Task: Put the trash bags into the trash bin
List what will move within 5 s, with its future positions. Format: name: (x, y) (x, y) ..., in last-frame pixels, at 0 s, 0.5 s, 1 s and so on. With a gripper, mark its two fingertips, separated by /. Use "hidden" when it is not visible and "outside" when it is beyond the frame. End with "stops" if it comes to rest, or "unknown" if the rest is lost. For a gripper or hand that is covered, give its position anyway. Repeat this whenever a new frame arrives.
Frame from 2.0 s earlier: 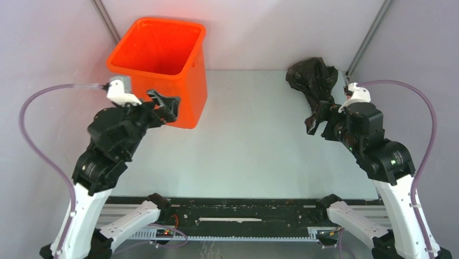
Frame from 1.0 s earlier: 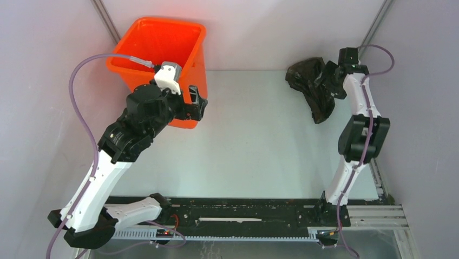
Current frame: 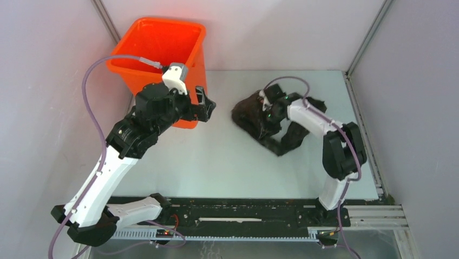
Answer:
black trash bag: (272, 121) (255, 138) (247, 146) (251, 139) (254, 132) (254, 132) (254, 132) (252, 126) (253, 109) (253, 103) (252, 109)
robot's left gripper: (192, 100)/(215, 103) (210, 121)/(228, 118) (205, 125)/(223, 122) (187, 123)/(208, 122) (189, 118)/(210, 117) (188, 118)/(208, 116) (188, 124)/(208, 122) (192, 127)/(211, 123) (196, 117)/(209, 110) (174, 122)/(186, 112) (193, 156)/(201, 143)
robot's right gripper: (261, 136)/(266, 136) (266, 144)/(282, 144) (290, 138)/(303, 145) (296, 101)/(299, 103) (275, 104)/(295, 106) (245, 110)/(259, 115) (218, 116)/(230, 120) (225, 118)/(225, 118) (274, 74)/(274, 74) (294, 78)/(294, 78) (299, 80)/(299, 80)

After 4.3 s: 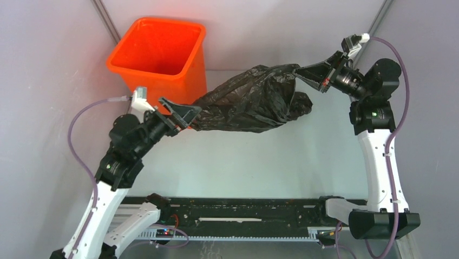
black trash bag: (253, 101) (252, 107) (252, 114) (246, 117) (233, 114) (233, 135) (225, 145) (217, 138) (213, 133) (210, 129) (215, 130)
robot's left gripper: (188, 115)/(200, 107) (184, 146)/(196, 134) (204, 149)/(208, 139) (199, 86)/(199, 86) (186, 89)/(186, 89) (197, 105)/(197, 105) (205, 99)/(205, 99) (208, 83)/(208, 83) (206, 81)/(206, 81) (202, 79)/(202, 79) (198, 82)/(198, 82)
robot's right gripper: (293, 71)/(293, 71) (299, 82)/(299, 82) (299, 80)/(299, 80) (300, 82)/(300, 82) (294, 103)/(294, 103) (289, 141)/(301, 147) (279, 150)/(291, 158) (249, 187)/(263, 179) (211, 186)/(227, 170) (189, 184)/(207, 168) (227, 165)/(227, 165)

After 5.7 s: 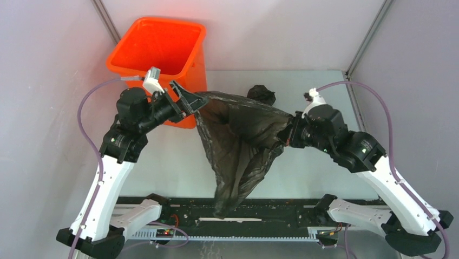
black trash bag: (240, 140) (252, 147) (265, 147) (268, 138) (269, 133) (268, 132) (268, 113) (267, 83) (267, 65) (260, 89) (254, 113)
orange trash bin: (162, 69) (162, 69) (162, 69) (159, 70) (155, 72) stops
robot's left gripper: (195, 107)/(207, 99) (200, 151)/(209, 149) (241, 134)/(255, 127) (264, 115)/(277, 106) (227, 118)/(242, 115) (237, 159)/(253, 163) (241, 175)/(258, 181) (239, 129)/(239, 129) (209, 72)/(209, 72) (221, 113)/(221, 113) (212, 135)/(212, 135)
robot's right gripper: (277, 135)/(277, 135) (265, 102)/(265, 102) (276, 95)/(276, 95) (285, 125)/(285, 125) (290, 110)/(290, 110) (288, 104)/(288, 104) (292, 104)/(292, 104) (301, 122)/(301, 122) (320, 98)/(320, 98) (304, 131)/(304, 131) (304, 153)/(304, 153)

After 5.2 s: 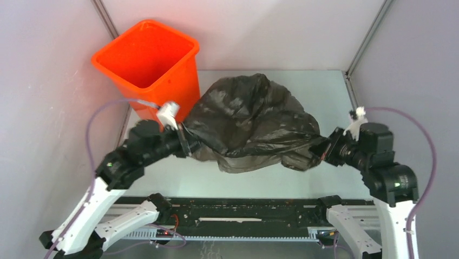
black trash bag: (251, 125) (248, 135) (248, 140) (250, 133) (250, 128) (251, 125) (257, 123) (277, 123) (293, 128) (300, 131) (307, 126)
orange trash bin: (153, 75) (153, 75) (153, 75) (153, 75) (153, 75) (153, 75) (153, 75) (153, 75) (153, 75) (153, 79) (158, 86)
robot's left gripper: (207, 143)/(207, 143) (185, 101)/(185, 101) (239, 110)/(239, 110) (265, 104)/(265, 104) (268, 102)/(268, 102) (271, 100)/(271, 100) (261, 104)/(273, 98) (184, 95)/(204, 95) (162, 64)/(188, 60) (170, 64)/(186, 63) (188, 65)/(192, 64)
robot's right gripper: (309, 149)/(309, 149) (313, 127)/(313, 127) (289, 140)/(289, 140) (256, 120)/(263, 122) (252, 120)/(266, 120) (242, 115)/(260, 115) (264, 114)/(264, 114) (296, 108)/(296, 108) (311, 119)/(311, 119) (316, 122)/(316, 122) (316, 112)/(316, 112)

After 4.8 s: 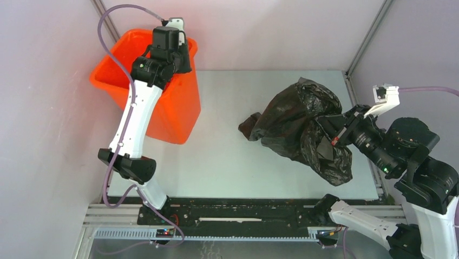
black trash bag: (303, 129) (315, 120) (363, 108) (377, 89) (364, 83) (359, 87) (362, 81) (320, 64) (261, 49) (252, 54) (245, 57)
orange trash bin: (152, 84) (170, 92) (209, 89) (219, 87) stops
robot's left gripper: (183, 64)/(188, 64) (207, 70)/(211, 70) (252, 82)/(254, 81) (250, 80)/(261, 75) (247, 77)/(262, 83) (286, 123)/(300, 153) (303, 114)/(305, 117) (240, 30)/(240, 30) (217, 44)/(217, 44) (197, 68)/(223, 72) (157, 91)/(176, 82)
robot's right gripper: (317, 116)/(317, 116) (332, 105)/(332, 105) (391, 66)/(391, 66) (398, 31)/(398, 31) (395, 31)/(395, 31) (402, 31)/(402, 31) (413, 37)/(413, 37) (374, 23)/(374, 23) (283, 17)/(283, 17) (257, 11)/(257, 11) (246, 10)/(246, 10)

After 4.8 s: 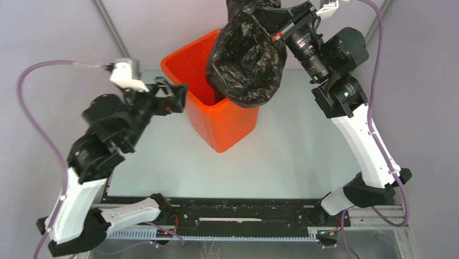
black trash bag: (247, 57) (248, 59) (259, 65) (267, 67) (261, 65) (254, 69) (257, 70) (258, 70) (257, 71) (253, 61) (249, 51)
orange trash bin: (219, 87) (224, 87) (239, 87) (250, 88) (247, 92) (249, 96) (257, 96) (256, 93) stops
robot's left gripper: (163, 84)/(189, 83) (184, 101)/(193, 87) (205, 96)/(207, 92) (229, 110)/(231, 107) (230, 111)/(231, 108) (228, 110)/(229, 106) (231, 112)/(234, 109) (200, 106)/(211, 101) (209, 51)/(229, 54) (239, 65)/(245, 66) (213, 30)/(213, 30)
robot's right gripper: (250, 8)/(250, 8) (251, 17)/(251, 17) (258, 22)/(258, 22) (273, 21)/(273, 21) outside (246, 36)/(246, 36) (256, 36)/(256, 36) (256, 40)/(256, 40) (255, 48)/(255, 48) (261, 46)/(261, 46) (280, 38)/(288, 49)

